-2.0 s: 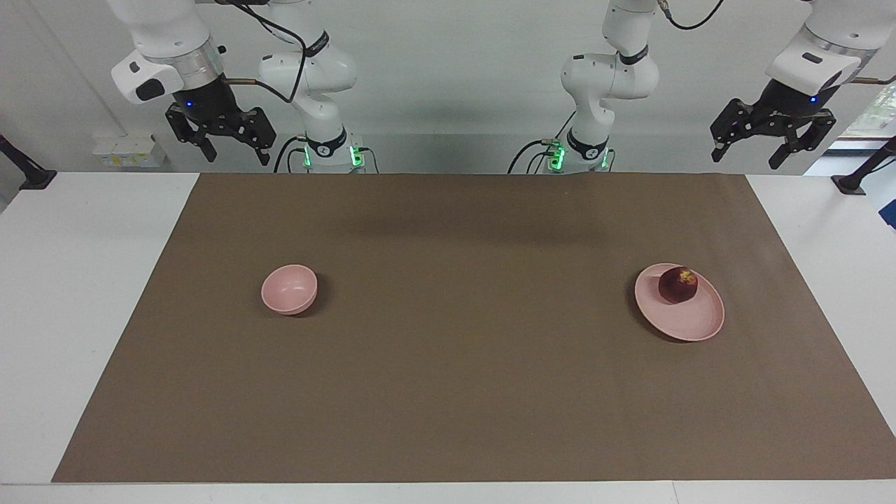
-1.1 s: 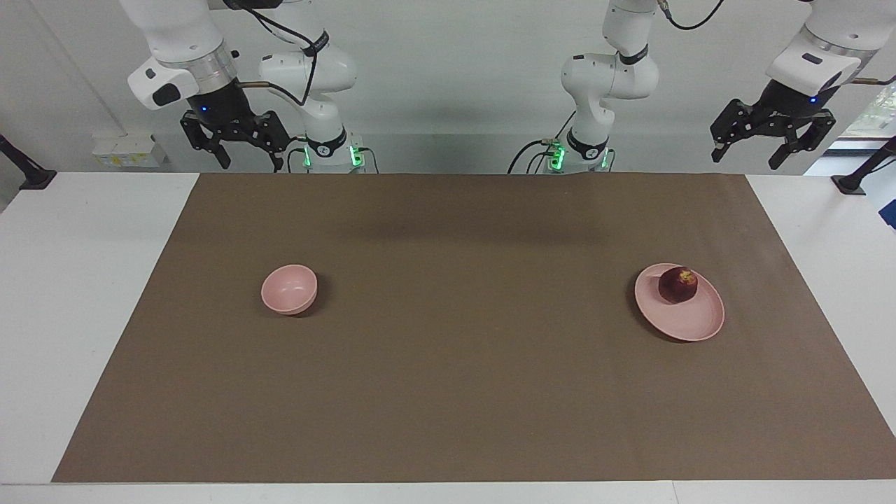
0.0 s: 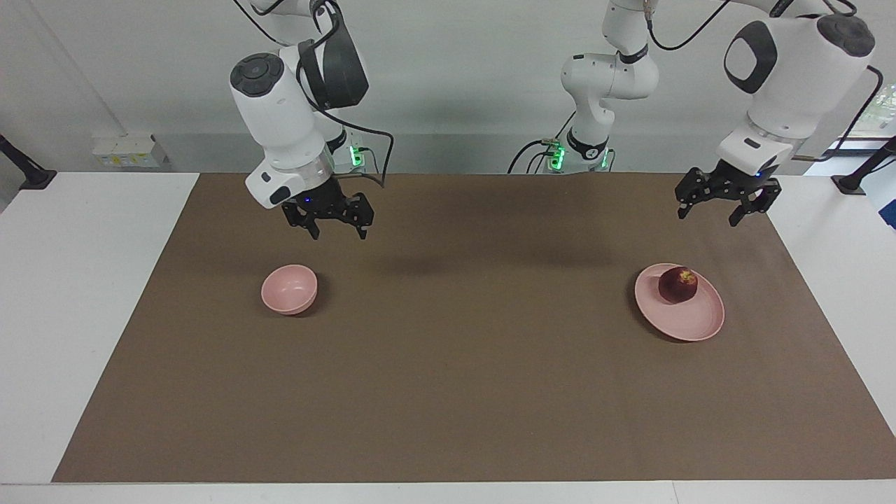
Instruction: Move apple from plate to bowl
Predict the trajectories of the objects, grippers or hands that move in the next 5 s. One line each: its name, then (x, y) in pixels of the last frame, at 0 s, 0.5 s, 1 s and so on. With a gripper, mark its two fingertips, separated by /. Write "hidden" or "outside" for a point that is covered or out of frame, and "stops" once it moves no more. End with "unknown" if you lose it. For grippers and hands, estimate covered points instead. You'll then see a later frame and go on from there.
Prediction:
dark red apple: (678, 284) (678, 284) (678, 284) (678, 284) (678, 284) (675, 280) (603, 274) (533, 262) (491, 253) (477, 250) (476, 248)
robot's left gripper: (685, 215)/(732, 221) (667, 251)/(710, 256) (679, 283)/(719, 284) (669, 290)/(707, 290) (671, 291)/(695, 292) (670, 287)/(695, 287) (598, 277)/(622, 275) (524, 263)/(548, 264) (483, 249)/(509, 255) (470, 249)/(496, 255) (467, 248)/(493, 254)
robot's right gripper: (319, 236)/(362, 235) (346, 239)/(385, 240) (368, 244)/(404, 246) (373, 247)/(408, 251) (375, 244)/(410, 249) (398, 240)/(428, 246) (425, 243)/(440, 262) (442, 251)/(447, 279) (462, 245)/(467, 276) (470, 244)/(475, 275) (478, 245)/(483, 270)

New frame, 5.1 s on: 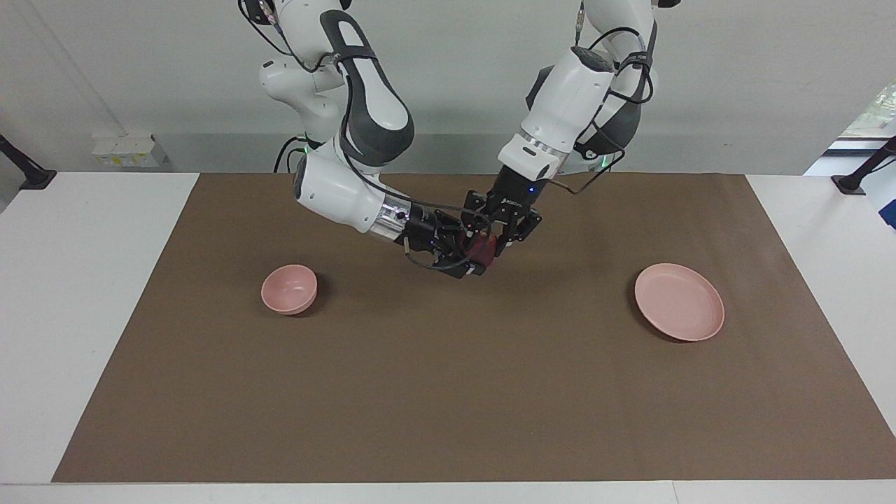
dark red apple: (476, 248) (473, 249) (468, 255) (426, 276) (363, 287) (290, 286) (284, 279) (282, 281) (285, 281) stops
robot's left gripper: (467, 248)/(493, 254) (460, 242)/(499, 250) (461, 235)/(500, 241) (494, 236)/(534, 240) (564, 258)/(609, 262) (600, 264)/(648, 268) (669, 209)/(722, 210) (679, 168)/(730, 170) stops
robot's right gripper: (478, 246)/(483, 270) (474, 249)/(480, 272) (463, 259)/(475, 276) (427, 283)/(447, 293) (357, 300)/(386, 306) (276, 294)/(308, 296) (272, 288)/(302, 290) (269, 288)/(299, 291) (273, 288)/(302, 290) (270, 287)/(304, 290) (261, 277)/(300, 279)

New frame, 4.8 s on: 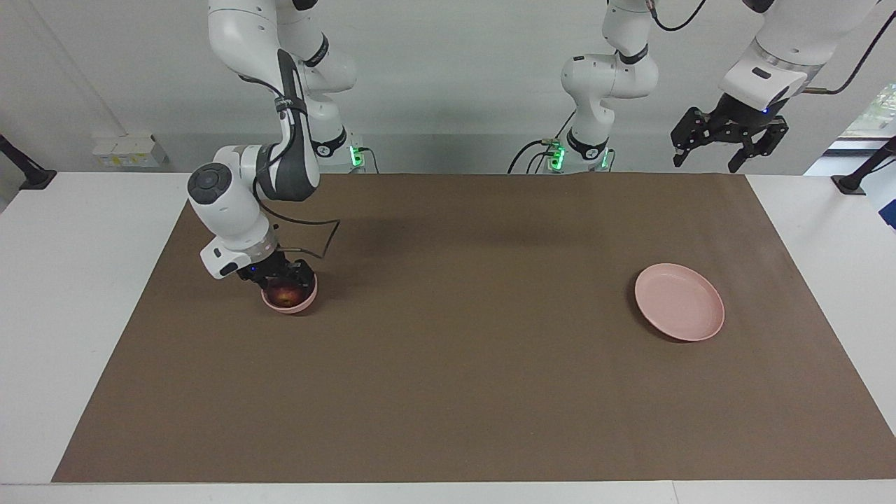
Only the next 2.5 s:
robot's right gripper: (267, 287)/(304, 289) (239, 244)/(283, 245) (206, 160)/(257, 162) stops

